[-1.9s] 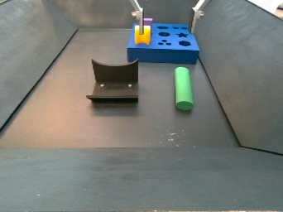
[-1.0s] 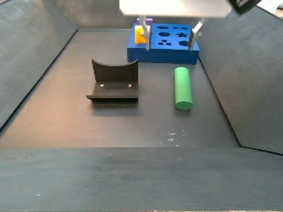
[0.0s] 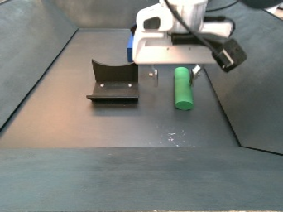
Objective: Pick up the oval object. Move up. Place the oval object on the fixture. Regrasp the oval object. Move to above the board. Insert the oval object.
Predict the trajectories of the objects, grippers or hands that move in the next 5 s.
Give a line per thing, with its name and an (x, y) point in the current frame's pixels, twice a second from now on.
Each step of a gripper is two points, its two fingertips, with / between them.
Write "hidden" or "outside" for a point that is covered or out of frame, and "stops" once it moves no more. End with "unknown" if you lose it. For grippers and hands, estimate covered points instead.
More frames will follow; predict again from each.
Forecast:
green oval peg: (183, 88) (179, 88) (175, 87) (174, 86) (174, 80) (177, 65) (179, 46) (185, 26) (170, 25) (149, 29) (131, 31)
gripper: (158, 85)/(188, 84) (165, 90)/(183, 90) (166, 90)/(180, 90) (166, 89)/(179, 89) (166, 84)/(179, 84) (167, 70)/(182, 70) (169, 51)/(185, 52) (173, 27)/(190, 27) (158, 28)/(175, 30) (139, 32)/(156, 34) (123, 35)/(139, 36)

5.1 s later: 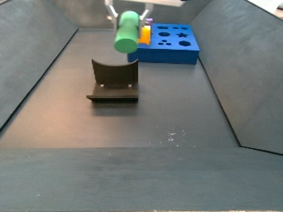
green oval peg: (127, 32) (115, 20) (114, 19) (114, 18) (116, 43) (115, 66) stops
gripper: (120, 35)/(137, 37) (106, 22)/(124, 24) (105, 20)/(122, 21) (105, 19)/(122, 19) (107, 46)/(123, 45) (107, 70)/(121, 69) (101, 71)/(127, 71) (95, 56)/(128, 55) (91, 34)/(128, 33) (111, 34)/(147, 34) (132, 34)/(168, 34)

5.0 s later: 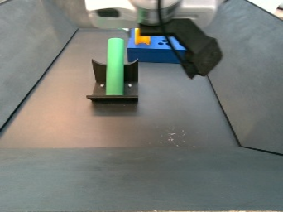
gripper: (132, 34)/(168, 34) (144, 44)/(173, 48) (147, 45)/(172, 51) (149, 48)/(168, 51) (151, 51)/(163, 48) (156, 53)/(159, 42) (159, 55)/(159, 42) (159, 55)/(161, 42) (149, 54)/(151, 41) (136, 54)/(136, 41) (127, 54)/(124, 41)

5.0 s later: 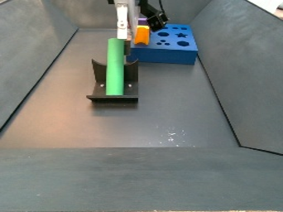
green oval peg: (115, 67) (115, 67) (113, 54) (110, 34) (108, 9) (106, 1) hidden hidden hidden hidden hidden
gripper: (127, 54)/(124, 41) (120, 54)/(116, 41) (118, 45)/(116, 38) (117, 21)/(115, 10) outside outside outside outside outside outside outside

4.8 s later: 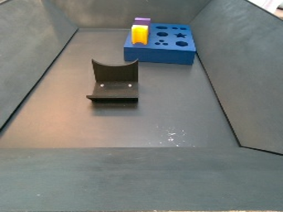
green oval peg: hidden hidden hidden (159, 0) (157, 1) (157, 3) (159, 7) (162, 10) (166, 11) stops
gripper: outside outside outside outside outside outside outside outside outside/(174, 0) outside/(171, 2) outside/(168, 1)

